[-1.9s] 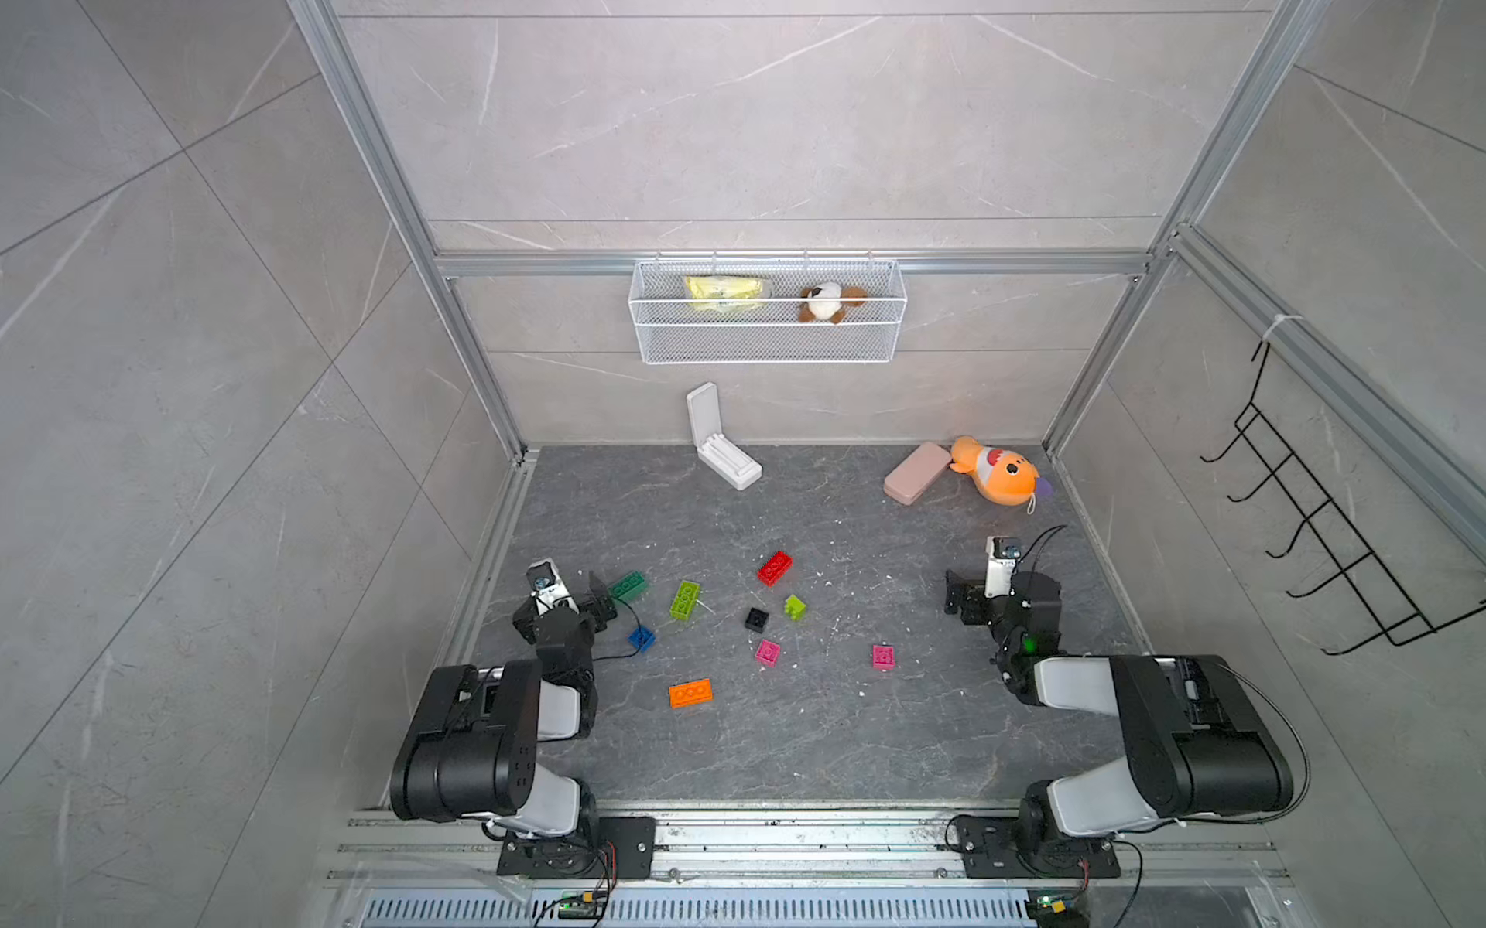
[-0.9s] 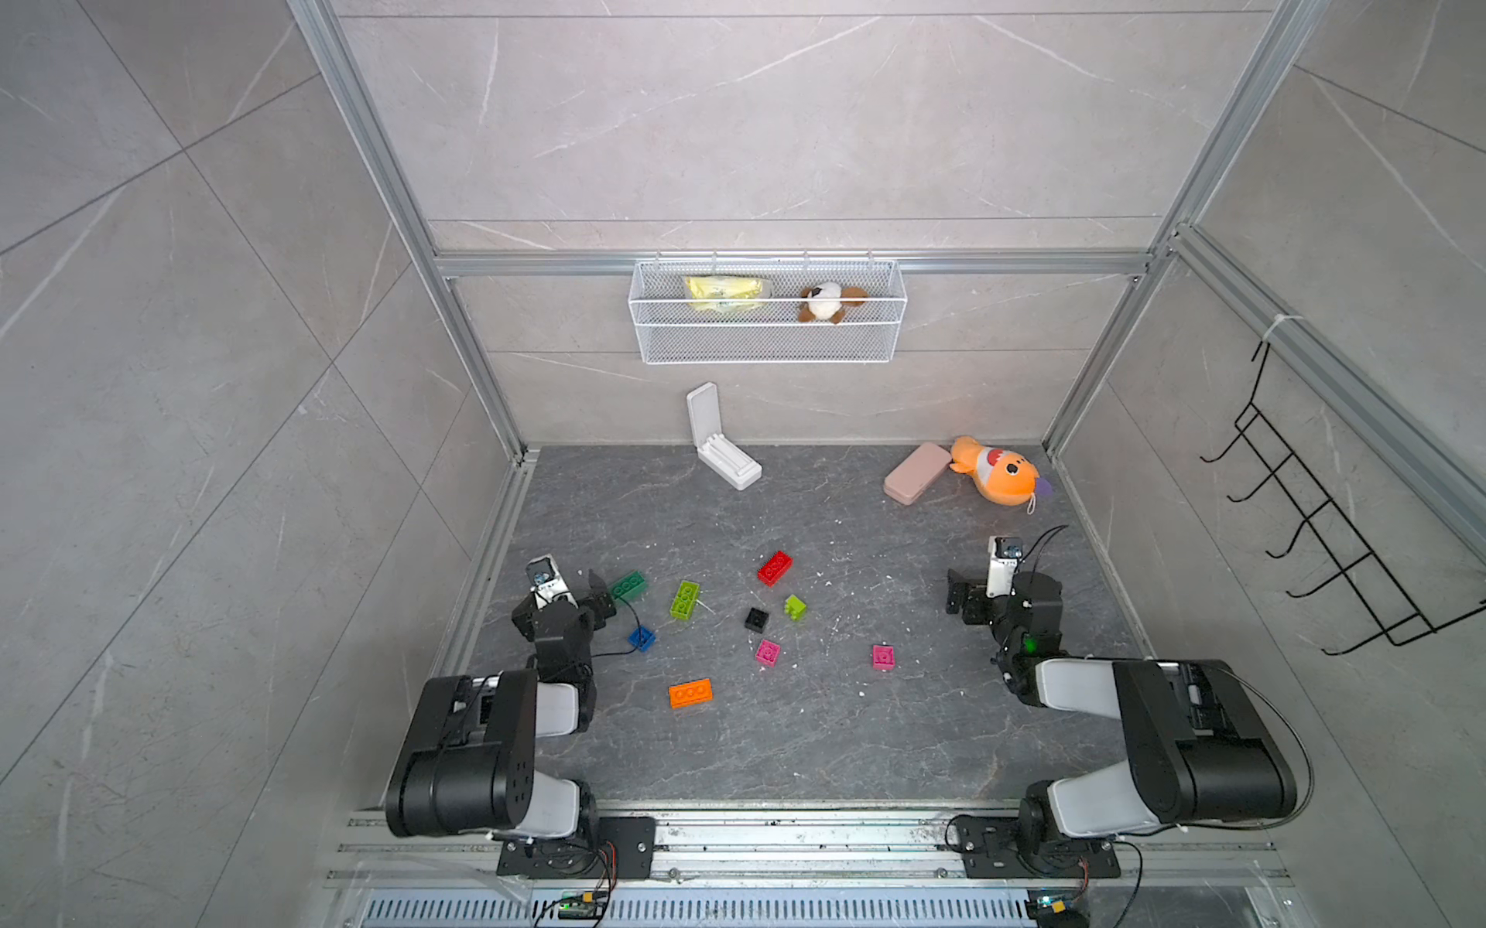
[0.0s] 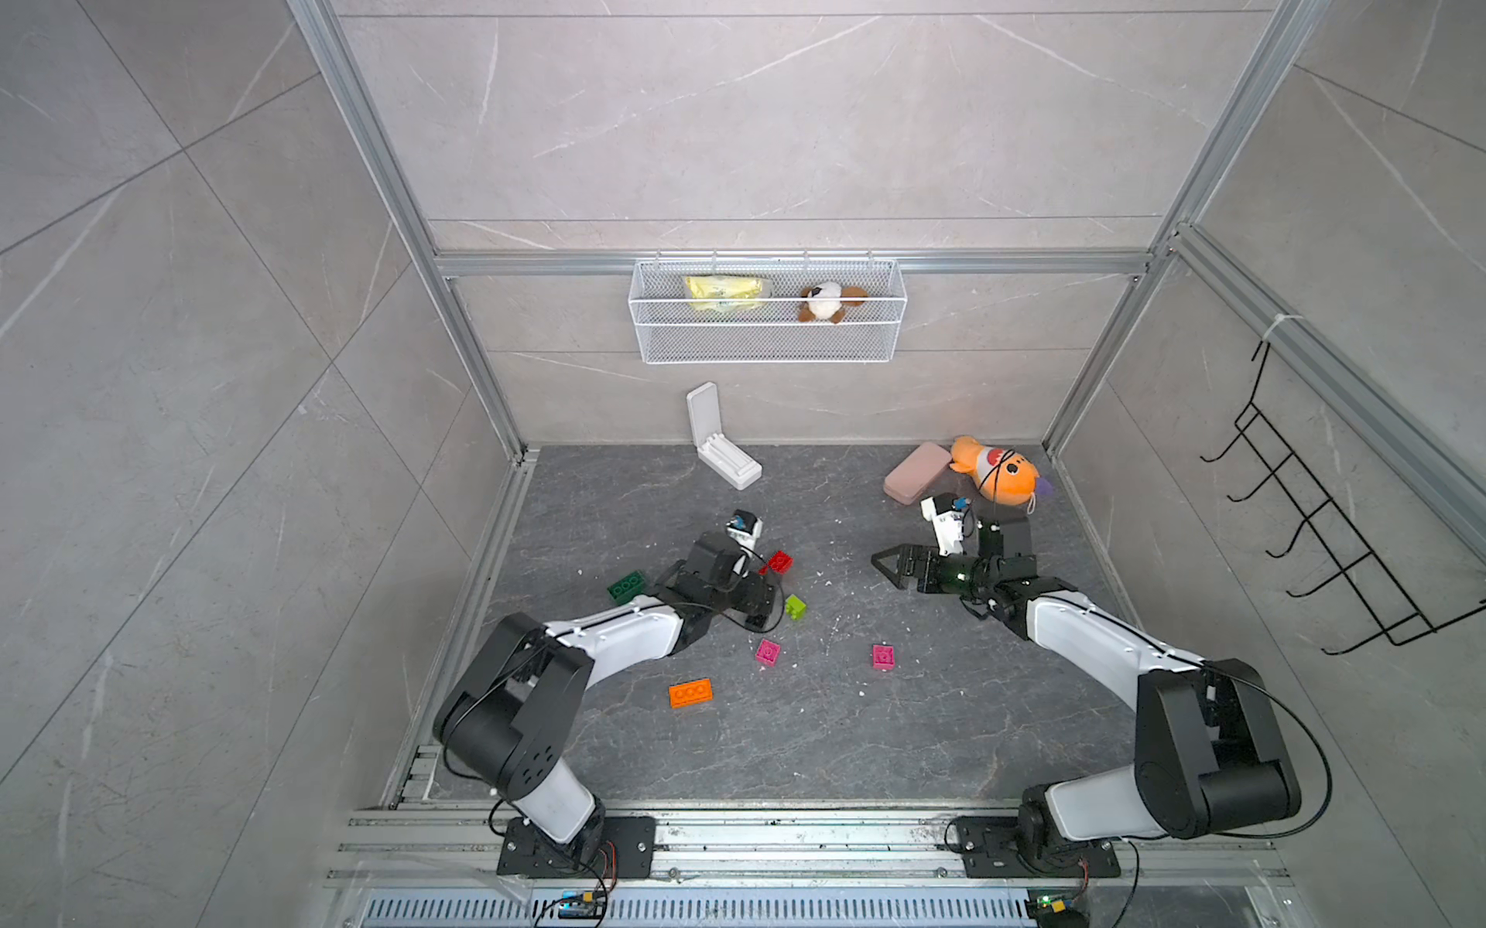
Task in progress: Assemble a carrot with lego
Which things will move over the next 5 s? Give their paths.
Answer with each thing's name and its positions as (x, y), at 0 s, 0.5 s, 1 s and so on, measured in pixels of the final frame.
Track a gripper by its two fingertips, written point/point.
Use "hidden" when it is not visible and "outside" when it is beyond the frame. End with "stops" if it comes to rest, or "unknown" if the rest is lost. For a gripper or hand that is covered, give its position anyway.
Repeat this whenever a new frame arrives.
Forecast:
robot's left gripper: (739, 566)/(781, 580) (776, 588)/(807, 608) (792, 594)/(808, 604) (802, 592)/(816, 601) (822, 575)/(837, 584) (820, 587)/(835, 597) (809, 599)/(827, 612) (799, 606)/(822, 623) (792, 587)/(821, 604) (737, 587)/(769, 595) (718, 590)/(751, 595)
robot's right gripper: (873, 559)/(906, 561) (873, 568)/(906, 570) (873, 571)/(908, 573) (896, 563)/(931, 572) (901, 561)/(934, 572) (901, 564)/(934, 575) (900, 567)/(934, 578) (900, 567)/(934, 578) (842, 585)/(863, 582) (811, 596)/(824, 590) (809, 615)/(817, 609)

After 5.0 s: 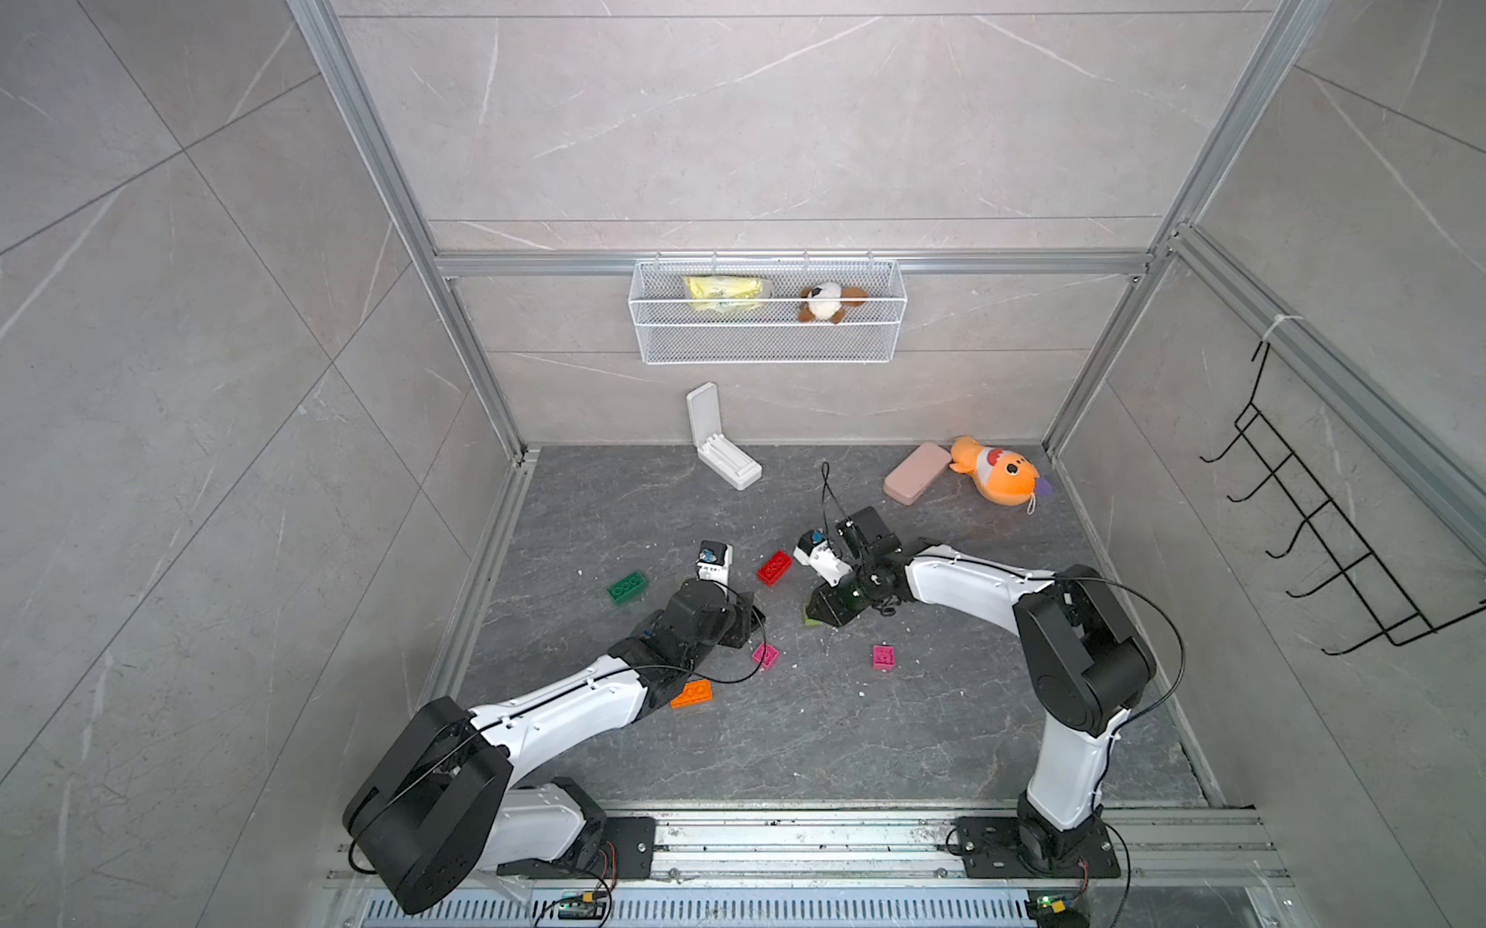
small pink brick: (882, 657) (883, 657) (884, 659) (883, 659) (880, 659) (874, 646) hidden (833, 615) (831, 622) (831, 624) hidden
robot's right gripper: (809, 615)/(817, 609) (814, 629)/(835, 612) (855, 662)/(889, 649) (868, 662)/(897, 660) (870, 657)/(893, 656) (872, 655)/(889, 652) (837, 615)/(850, 605) (827, 617)/(838, 606) (827, 626)/(837, 614) stops

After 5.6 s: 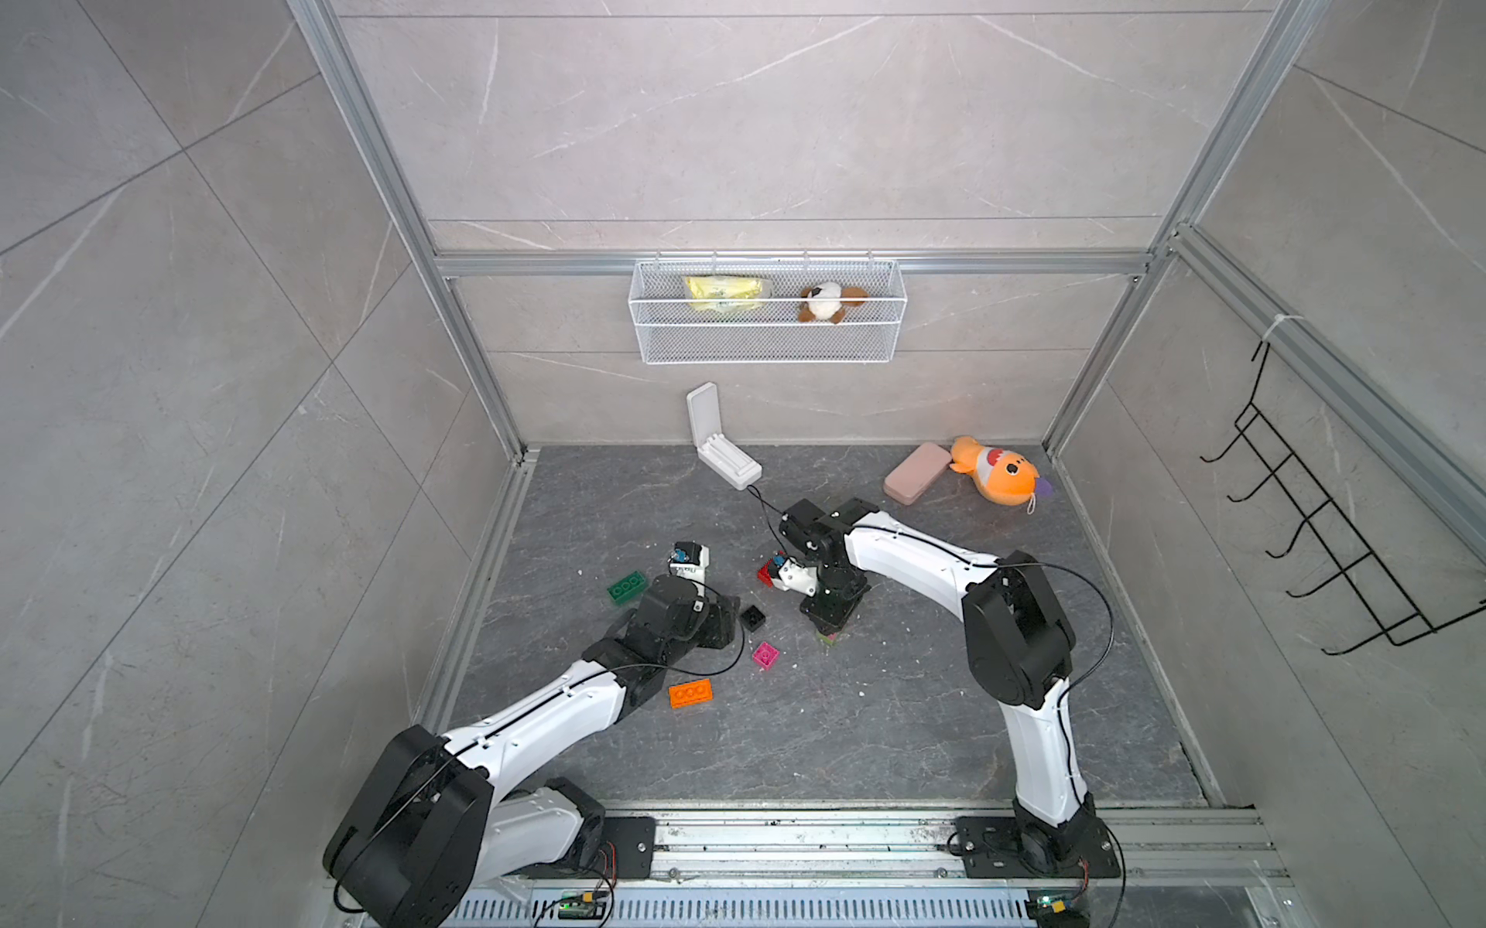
long red brick: (773, 566) (773, 566) (773, 566) (773, 566) (776, 566) (800, 591) (815, 612) (822, 622) stops
robot's left gripper: (705, 599)/(737, 601) (704, 599)/(736, 601) (726, 583)/(760, 592) (755, 566)/(786, 580) (767, 569)/(780, 576) (784, 585)/(792, 600) (809, 603)/(809, 621) (816, 612)/(813, 629) stops
robot's right gripper: (825, 632)/(834, 619) (812, 644)/(823, 617) (838, 586)/(864, 560) (862, 582)/(890, 569) (862, 583)/(889, 571) (906, 573)/(935, 576) stops

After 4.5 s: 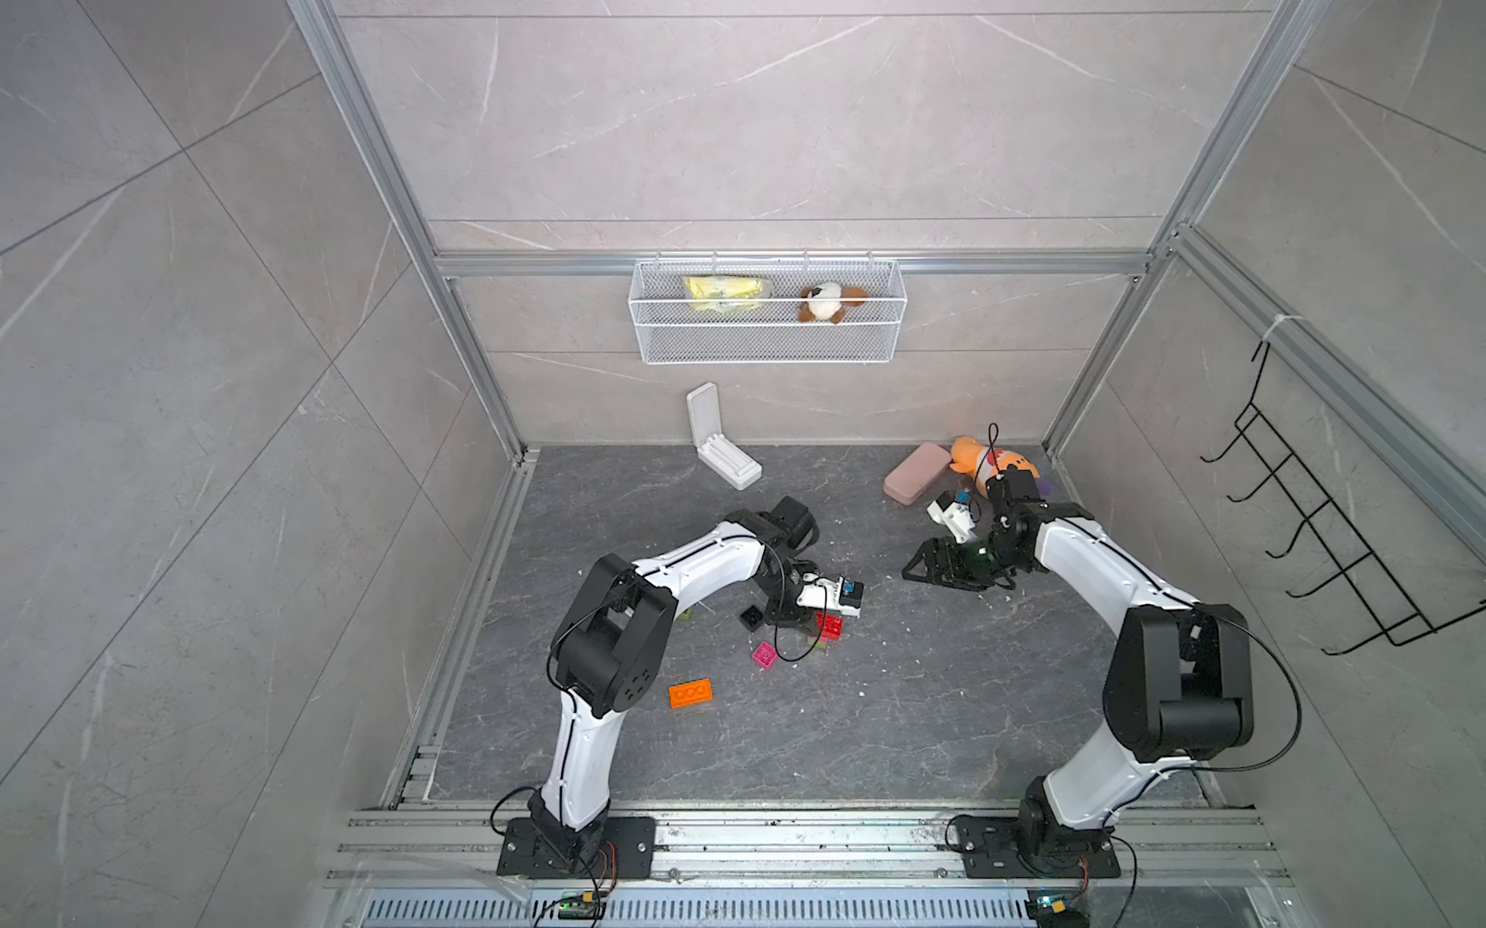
long lime green brick: (685, 601) (685, 601) hidden hidden hidden hidden hidden hidden hidden (827, 598) (829, 606)
robot's left gripper: (820, 618)/(815, 634) (820, 618)/(818, 634) (818, 615)/(818, 632) (812, 603)/(815, 630) (739, 574)/(770, 599) (648, 603)/(689, 600) (666, 595)/(695, 594) (672, 600)/(690, 600) (744, 575)/(760, 584) (820, 596)/(827, 613) (821, 602)/(825, 619)
robot's right gripper: (904, 576)/(931, 580) (903, 577)/(931, 583) (903, 578)/(930, 583) (903, 578)/(930, 583) (902, 577)/(927, 582) (832, 617)/(852, 595) (806, 644)/(826, 614) (804, 640)/(824, 610) (869, 586)/(897, 579) (910, 582)/(937, 589) (909, 582)/(936, 589)

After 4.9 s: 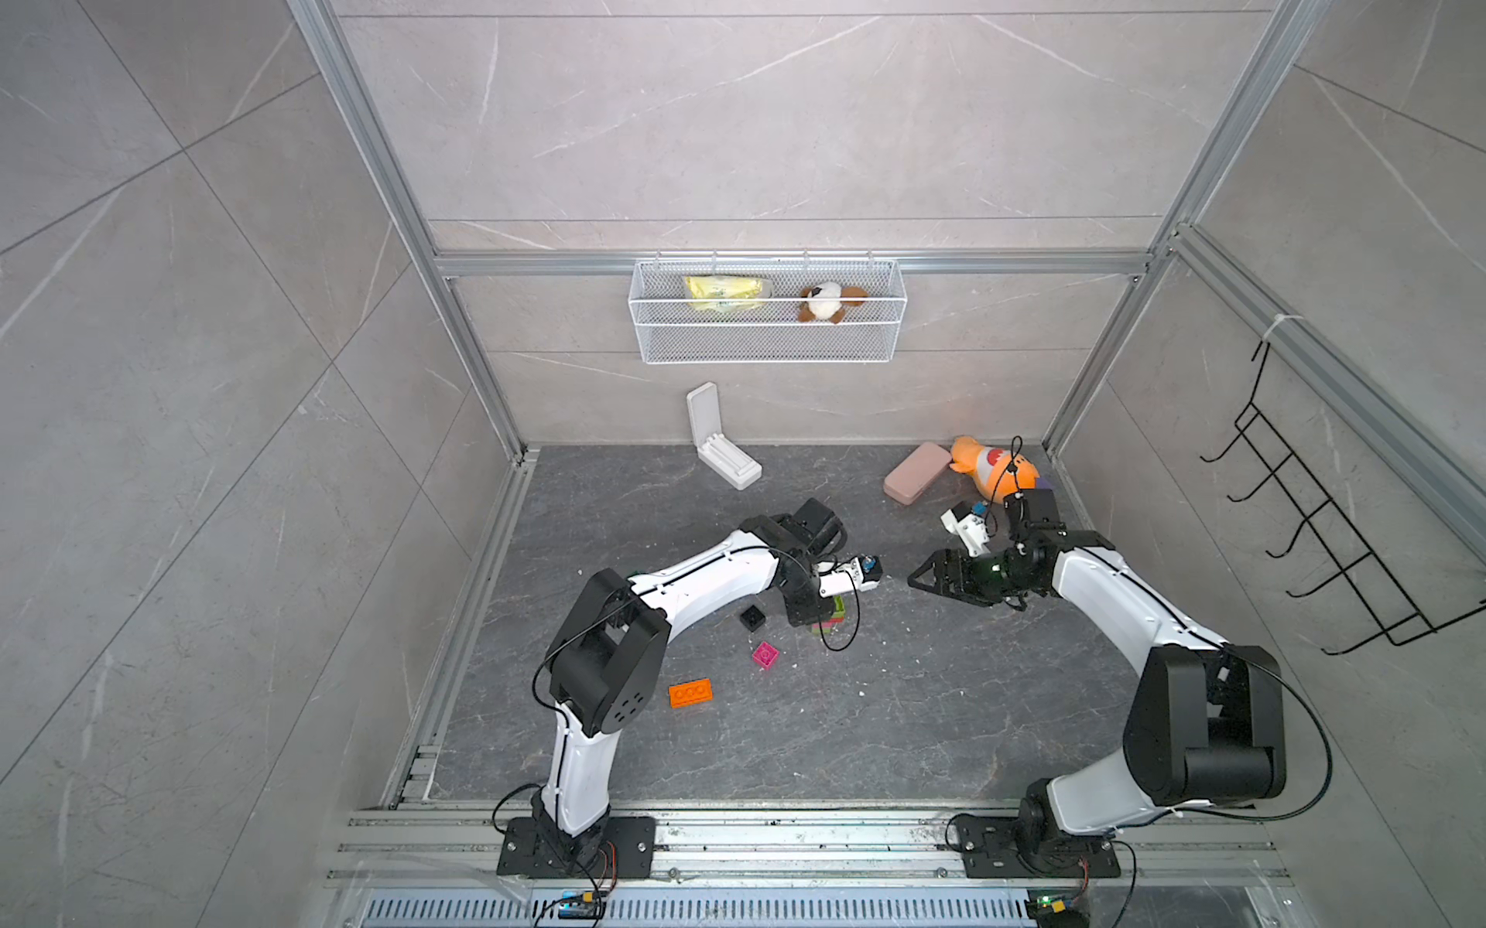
robot's left gripper: (821, 602)/(825, 619) (823, 601)/(826, 618) (824, 598)/(829, 615) (821, 600)/(828, 616) (821, 599)/(829, 615) (808, 591)/(815, 611) (797, 587)/(810, 618) (649, 552)/(690, 558) (595, 565)/(644, 575) (604, 584)/(649, 596) (603, 583)/(631, 589)
robot's right gripper: (909, 582)/(936, 590) (909, 582)/(935, 589) (909, 582)/(935, 589) (909, 583)/(935, 591) (909, 583)/(934, 591) (908, 584)/(934, 592) (907, 585)/(932, 593) (831, 619)/(849, 597) (814, 618)/(831, 595) stops

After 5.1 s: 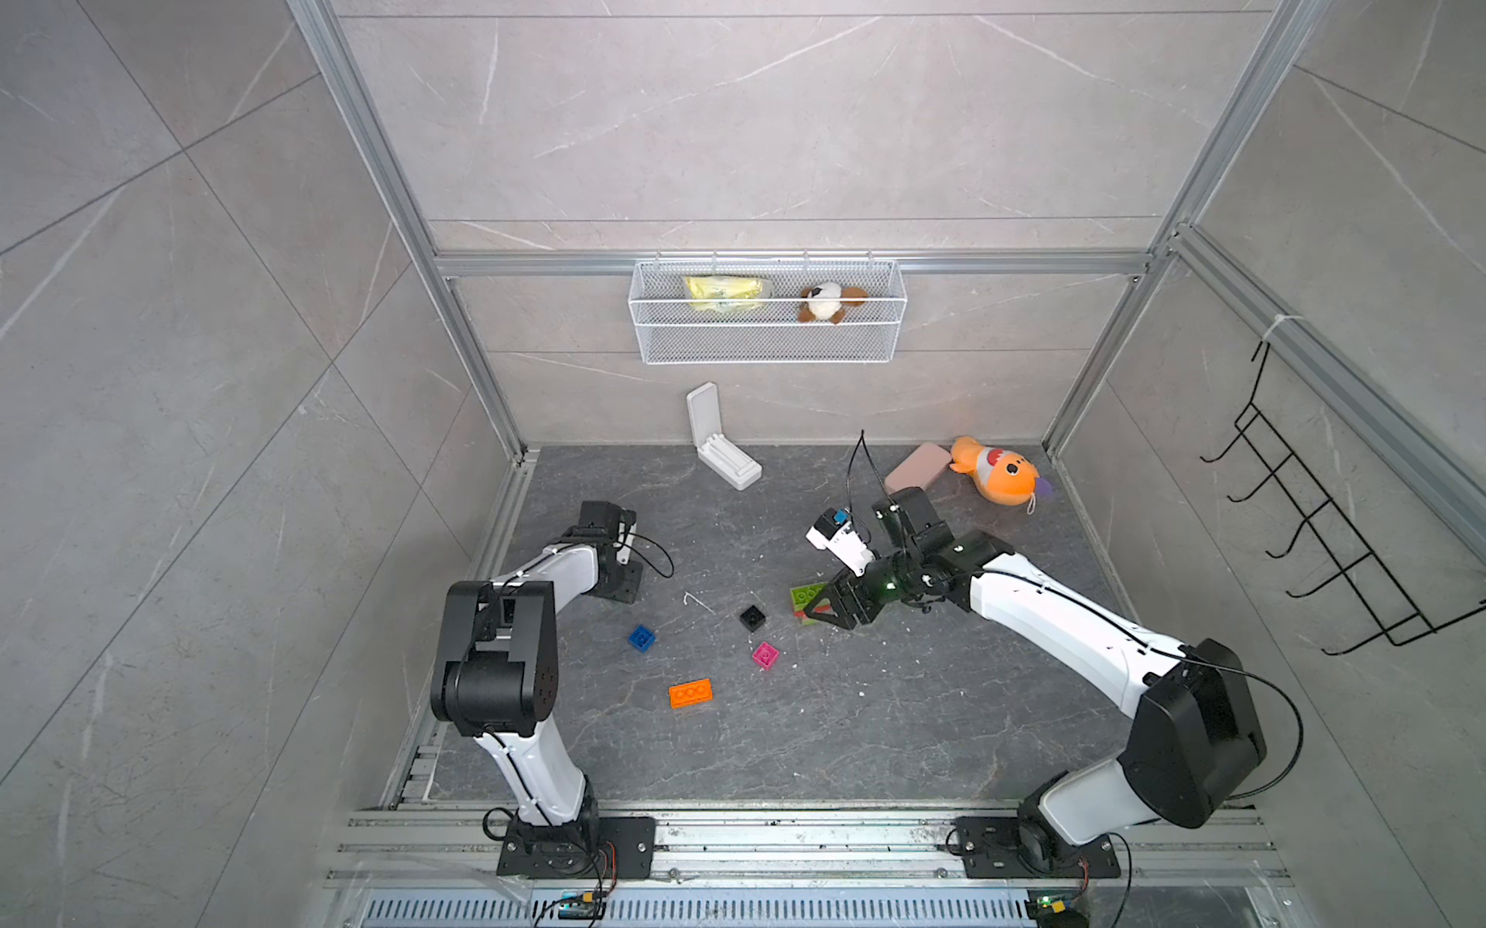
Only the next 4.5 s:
long dark green brick: hidden hidden (709, 539) (816, 573) (820, 583) (820, 585) (820, 587) (820, 587) (820, 587) hidden
robot's left gripper: (605, 582)/(631, 588) (612, 584)/(629, 587) (722, 545)/(736, 555) (809, 574)/(818, 590) stops
robot's right gripper: (807, 612)/(825, 592) (808, 614)/(828, 594) (861, 584)/(885, 577) (891, 597)/(915, 598) stops

